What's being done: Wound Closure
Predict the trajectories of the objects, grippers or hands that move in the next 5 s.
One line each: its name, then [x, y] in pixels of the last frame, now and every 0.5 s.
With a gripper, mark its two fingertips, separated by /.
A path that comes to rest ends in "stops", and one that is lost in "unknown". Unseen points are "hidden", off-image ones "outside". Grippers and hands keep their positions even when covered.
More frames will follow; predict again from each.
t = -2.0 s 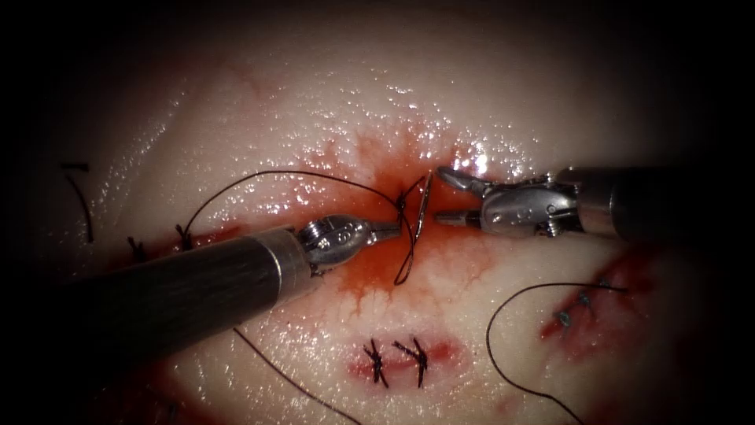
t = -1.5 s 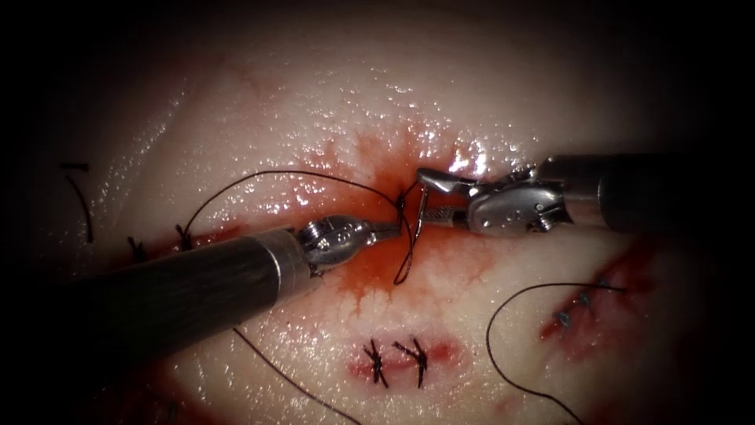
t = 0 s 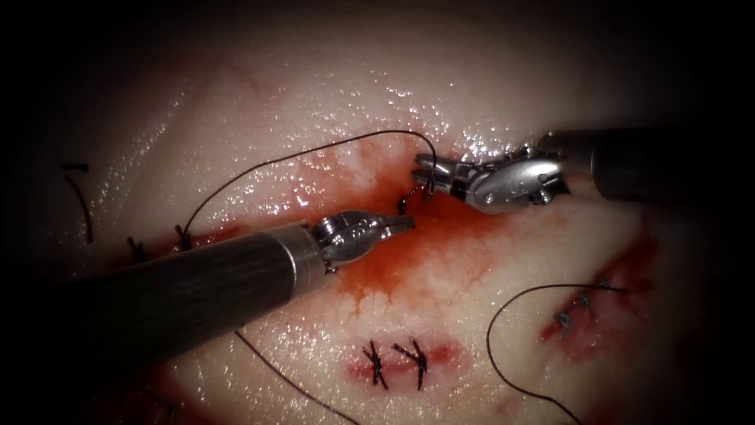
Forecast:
curved suture needle: [429, 181] [437, 176] [425, 183] [432, 185] [433, 184] [425, 183] [451, 203] [420, 230] [413, 234] [417, 239] [421, 244]
black suture thread: [283, 217] [288, 212] [282, 216] [285, 215] [285, 214] [282, 214] [296, 226] [283, 238] [281, 240] [291, 260] [301, 280]
left gripper: [413, 220]/[414, 227] [420, 231]/[420, 237] [418, 238]/[417, 244] [411, 240]/[410, 246] [406, 240]/[405, 246] [403, 241]/[402, 248] [401, 242]/[400, 249] [401, 242]/[400, 249] [399, 242]/[398, 249] stops
right gripper: [416, 158]/[413, 175] [421, 152]/[418, 171] [411, 161]/[407, 179] [419, 161]/[414, 183] [421, 159]/[415, 183] [415, 158]/[408, 182] [436, 178]/[428, 204] [408, 198]/[400, 226] [405, 201]/[398, 228] [410, 221]/[406, 238] [415, 242]/[414, 248]

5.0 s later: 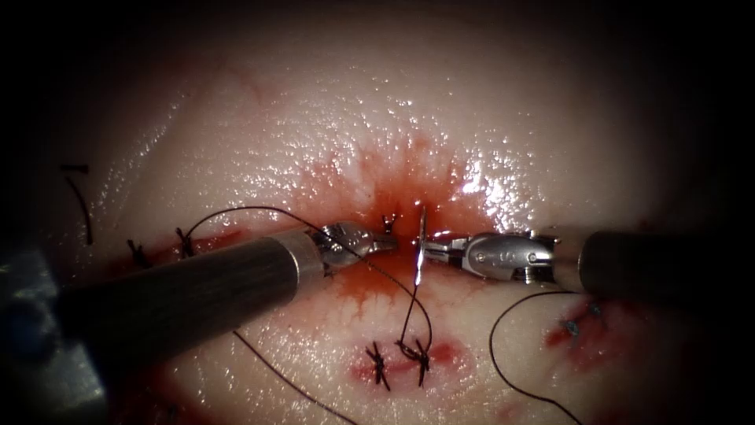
curved suture needle: [421, 244] [421, 237] [420, 229] [420, 222] [419, 223] [419, 220] [420, 211] [429, 219] [416, 227] [404, 234] [411, 242]
black suture thread: [301, 280] [302, 275] [304, 271] [306, 267] [306, 267] [305, 263] [306, 249] [309, 252] [302, 254] [295, 257] [298, 263]
right gripper: [415, 242]/[414, 248] [418, 223]/[420, 242] [421, 203]/[425, 236] [423, 184]/[431, 230] [411, 172]/[415, 220] [406, 171]/[402, 215] [408, 177]/[405, 194] [418, 188]/[415, 205] [408, 194]/[404, 211] [399, 199]/[394, 216] [408, 204]/[404, 219]

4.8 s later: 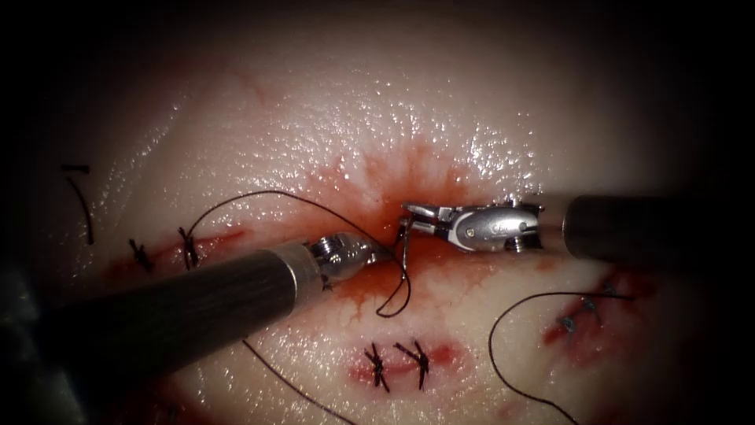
curved suture needle: [406, 243] [419, 240] [418, 237] [418, 234] [427, 231] [434, 227] [422, 226] [417, 224] stops
black suture thread: [296, 262] [301, 263] [301, 261] [302, 258] [309, 257] [314, 259] [306, 260] [303, 258] stops
right gripper: [402, 205]/[399, 221] [418, 202]/[412, 216] [417, 201]/[412, 216] [417, 199]/[412, 215] [428, 196]/[424, 221] [459, 189]/[457, 232] [468, 184]/[467, 231] [436, 182]/[435, 227] [417, 185]/[415, 227] [405, 185]/[402, 225] [402, 185]/[398, 217]

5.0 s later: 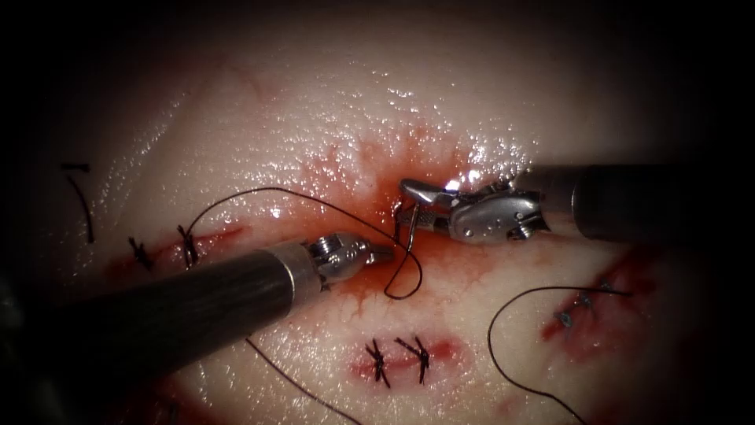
curved suture needle: [413, 224] [427, 202] [437, 183] [432, 178] [431, 171] [431, 170] [438, 170] [433, 179] [395, 213] [389, 221] [396, 189]
black suture thread: [301, 256] [300, 244] [301, 230] [307, 210] [309, 193] [308, 183] [310, 178] [310, 184] [270, 245] [267, 255] [272, 236]
left gripper: [393, 250]/[393, 257] [412, 246]/[411, 253] [426, 244]/[425, 251] [423, 247]/[422, 254] [419, 248]/[417, 255] [417, 248]/[416, 255] [415, 249]/[414, 256] [410, 251]/[409, 259] [406, 250]/[404, 257] stops
right gripper: [402, 185]/[398, 217] [414, 174]/[411, 198] [423, 163]/[421, 180] [422, 153]/[418, 171] [421, 144]/[415, 161] [420, 141]/[415, 155] [425, 145]/[421, 155] [420, 155]/[416, 165] [402, 201]/[400, 207] [403, 208]/[400, 213] [412, 186]/[413, 218]

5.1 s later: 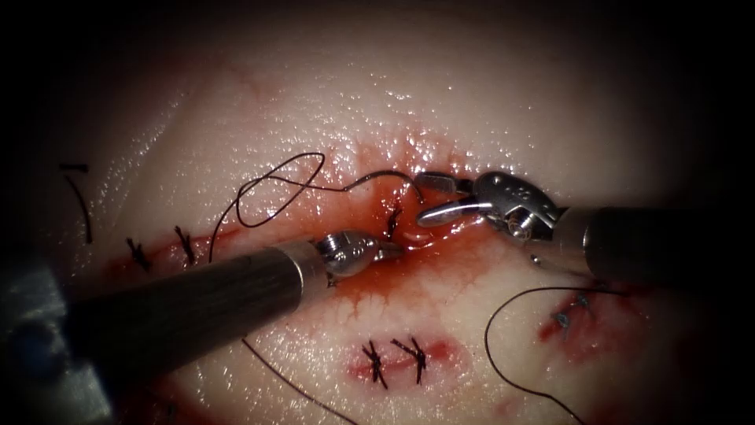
curved suture needle: [399, 178] [399, 177] [398, 176] [398, 176] [399, 175] [400, 175] [409, 175] [427, 173] [425, 191] [421, 213] [418, 229]
black suture thread: [274, 230] [276, 230] [277, 230] [278, 231] [278, 229] [284, 228] [311, 216] [360, 193] [365, 194] [363, 198] [362, 201]
right gripper: [415, 178]/[416, 220] [406, 164]/[402, 212] [392, 150]/[387, 200] [377, 152]/[373, 198] [369, 143]/[367, 188] [367, 150]/[366, 179] [379, 151]/[378, 169] [408, 141]/[404, 155] [409, 157]/[404, 169] [405, 178]/[401, 187] [404, 190]/[401, 202]

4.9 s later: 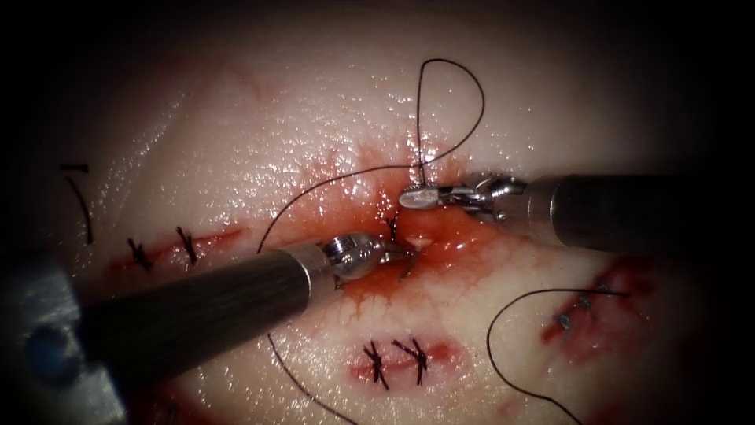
left gripper: [414, 251]/[413, 259] [409, 251]/[408, 258] [407, 250]/[406, 257] [407, 250]/[406, 257] [406, 250]/[405, 257] [406, 249]/[405, 256] [405, 251]/[403, 258] [397, 252]/[396, 260] [401, 244]/[398, 262] [412, 240]/[408, 261] [421, 240]/[419, 258]
right gripper: [402, 194]/[399, 201] [409, 181]/[405, 207] [416, 160]/[406, 198] [415, 149]/[407, 171] [412, 149]/[404, 172] [412, 152]/[399, 187] [411, 165]/[407, 176] [408, 172]/[404, 183] [432, 153]/[432, 176] [449, 140]/[451, 170] [449, 144]/[450, 175]

